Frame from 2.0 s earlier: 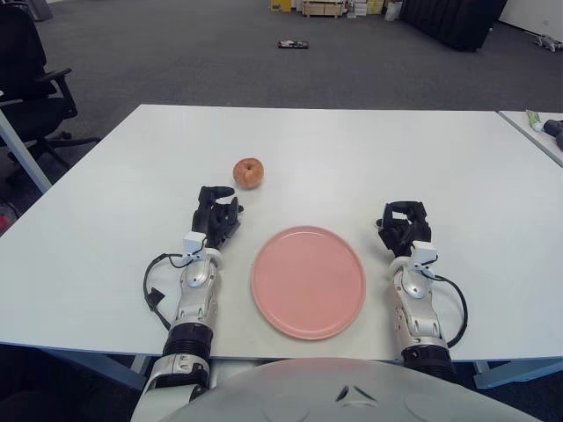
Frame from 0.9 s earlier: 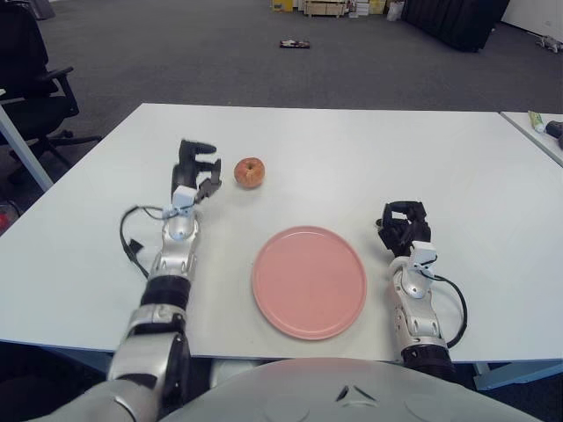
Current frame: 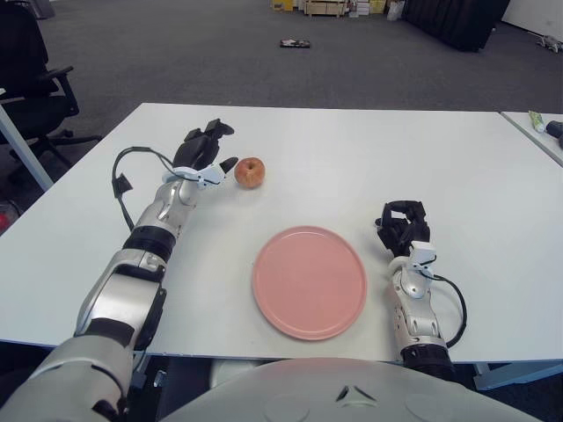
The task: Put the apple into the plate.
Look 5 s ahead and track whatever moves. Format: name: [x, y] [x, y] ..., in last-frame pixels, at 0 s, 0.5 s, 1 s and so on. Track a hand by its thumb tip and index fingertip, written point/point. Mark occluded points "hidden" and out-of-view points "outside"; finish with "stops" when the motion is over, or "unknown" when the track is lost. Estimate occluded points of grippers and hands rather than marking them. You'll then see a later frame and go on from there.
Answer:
red apple: [249, 173] [250, 173] [251, 173] [254, 172] [257, 172] [260, 171] [262, 171] [261, 171] [263, 172] [266, 174] [268, 175]
hand on the left: [237, 158]/[233, 132] [243, 176]/[238, 142] [249, 194]/[244, 152] [255, 195]/[249, 154] [259, 195]/[252, 154] [265, 193]/[258, 153] [265, 192]/[261, 154] [263, 192]/[261, 156] [263, 192]/[265, 156] [265, 192]/[271, 158] [267, 193]/[278, 161]

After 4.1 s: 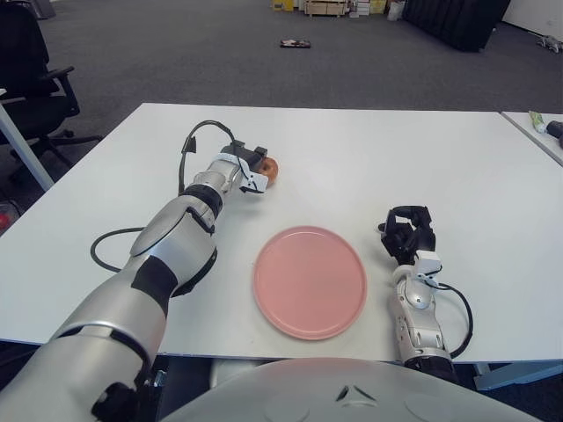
hand on the left: [263, 192]/[266, 156] [265, 193]/[273, 159] [267, 194]/[279, 162] [269, 195]/[286, 164] [268, 196]/[288, 167] [267, 195]/[286, 170] [267, 194]/[283, 171] [267, 194]/[282, 171] [266, 191]/[281, 169] [266, 184]/[279, 163] [272, 177]/[284, 157]

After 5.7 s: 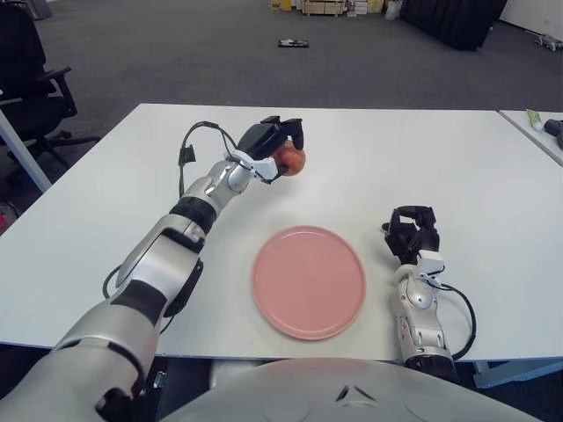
red apple: [289, 158] [300, 192] [312, 233] [309, 259] [303, 282] [304, 289] [310, 289] [311, 282] [301, 267] [294, 249] [295, 243]
hand on the left: [286, 169]/[299, 149] [293, 202]/[311, 184] [300, 240]/[323, 226] [294, 264]/[321, 255] [286, 285]/[315, 280] [289, 291]/[317, 288] [296, 295]/[326, 290] [314, 292]/[351, 277] [329, 279]/[376, 247] [325, 257]/[372, 209] [299, 222]/[331, 154]

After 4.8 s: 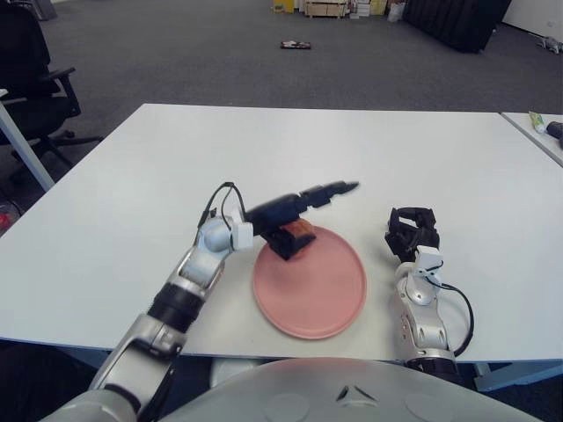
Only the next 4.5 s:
red apple: [295, 239] [296, 249] [308, 263] [318, 276] [314, 268] [310, 259] [308, 257] [309, 253] stops
hand on the left: [315, 236]/[359, 184] [275, 200]/[290, 109] [250, 190]/[259, 142] [231, 184]/[235, 170] [238, 189]/[240, 178] [245, 193]/[245, 186] [246, 194]/[245, 187] [247, 196]/[246, 189] stops

